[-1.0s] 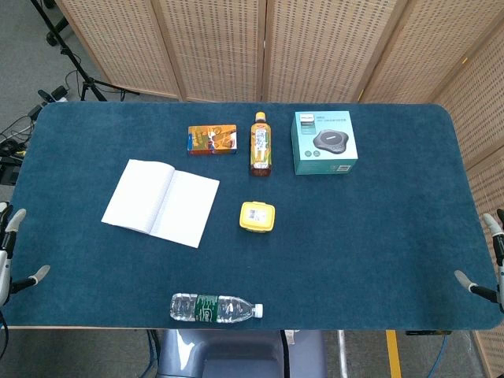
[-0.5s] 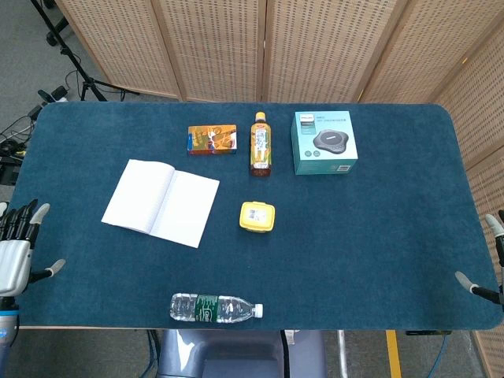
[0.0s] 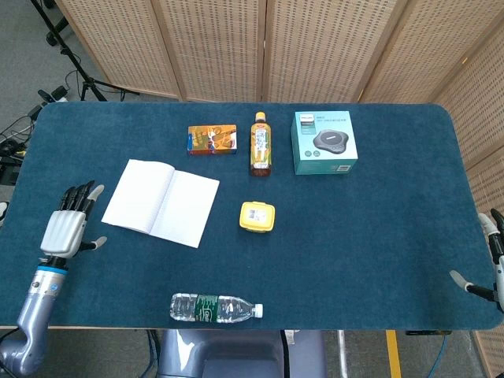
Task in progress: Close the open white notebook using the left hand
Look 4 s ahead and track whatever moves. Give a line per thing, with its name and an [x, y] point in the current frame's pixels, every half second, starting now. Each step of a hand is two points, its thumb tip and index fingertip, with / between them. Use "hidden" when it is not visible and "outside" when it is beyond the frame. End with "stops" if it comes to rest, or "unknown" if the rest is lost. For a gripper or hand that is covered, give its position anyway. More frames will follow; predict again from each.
white notebook: [161, 202] [161, 202] [161, 202] [161, 202] [161, 202] [160, 199] [169, 196] [189, 200] [194, 203]
left hand: [105, 239]/[102, 186] [118, 231]/[119, 186] [124, 232]/[127, 190] [128, 231]/[130, 189] [129, 228]/[132, 187] [129, 224]/[136, 185] [145, 222]/[158, 193] [177, 226]/[193, 210] [186, 226]/[206, 216]

